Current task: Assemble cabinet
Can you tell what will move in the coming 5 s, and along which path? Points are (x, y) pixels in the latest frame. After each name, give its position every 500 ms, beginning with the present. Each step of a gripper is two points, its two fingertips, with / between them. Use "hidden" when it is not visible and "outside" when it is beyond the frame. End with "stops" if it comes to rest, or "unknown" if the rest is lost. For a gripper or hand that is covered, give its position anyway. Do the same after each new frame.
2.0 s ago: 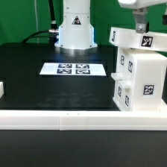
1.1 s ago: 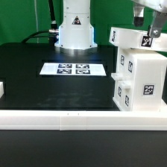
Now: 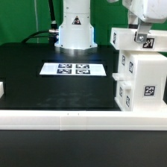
gripper: (139, 42)/(132, 34) (138, 41)/(132, 34) (131, 39)/(141, 34) (128, 37)/(151, 36) (130, 36)/(159, 39) (136, 36)/(161, 41) (142, 36)/(162, 41) (140, 35)/(166, 42) (141, 29)/outside (136, 31)/outside (131, 33)/outside

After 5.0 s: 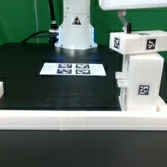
white cabinet top block: (142, 42) (142, 42) (142, 42) (142, 42) (142, 42) (142, 42) (142, 42) (142, 43) (140, 43) (139, 43) (137, 43)
white cabinet body with doors: (141, 80) (141, 80) (141, 80) (141, 80) (141, 80) (140, 80) (139, 81) (138, 81) (137, 81) (135, 81) (135, 80)
gripper: (131, 33)/outside (132, 35)/(166, 29) (135, 36)/(153, 29) (149, 37)/(138, 29) (152, 41)/(128, 31) (143, 43)/(125, 34) (139, 42)/(126, 35) (129, 41)/(131, 35) (122, 39)/(140, 37) (122, 36)/(149, 39) (128, 35)/(155, 40)

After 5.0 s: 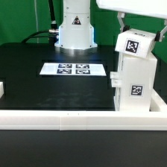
white cabinet body with doors: (135, 80) (131, 80) (129, 80) stops
gripper: (128, 35)/(155, 40) (133, 35)/(157, 41) (131, 28)/(165, 35) (130, 25)/outside (129, 27)/outside (134, 31)/(153, 25) (140, 32)/(137, 24) (142, 34)/(122, 25) (137, 46)/(119, 34) (131, 45)/(120, 36) (124, 44)/(125, 37)

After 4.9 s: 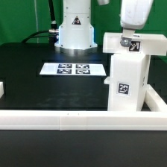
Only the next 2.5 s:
white cabinet top block: (135, 44) (132, 44) (132, 44) (132, 43) (132, 42) (132, 41)
white cabinet body with doors: (128, 80) (127, 80) (125, 80) (125, 79) (125, 78) (125, 78)
gripper: (126, 44)/(124, 37) (119, 43)/(128, 37) (114, 41)/(134, 38) (116, 38)/(144, 40) (121, 37)/(148, 41) (128, 35)/(150, 42)

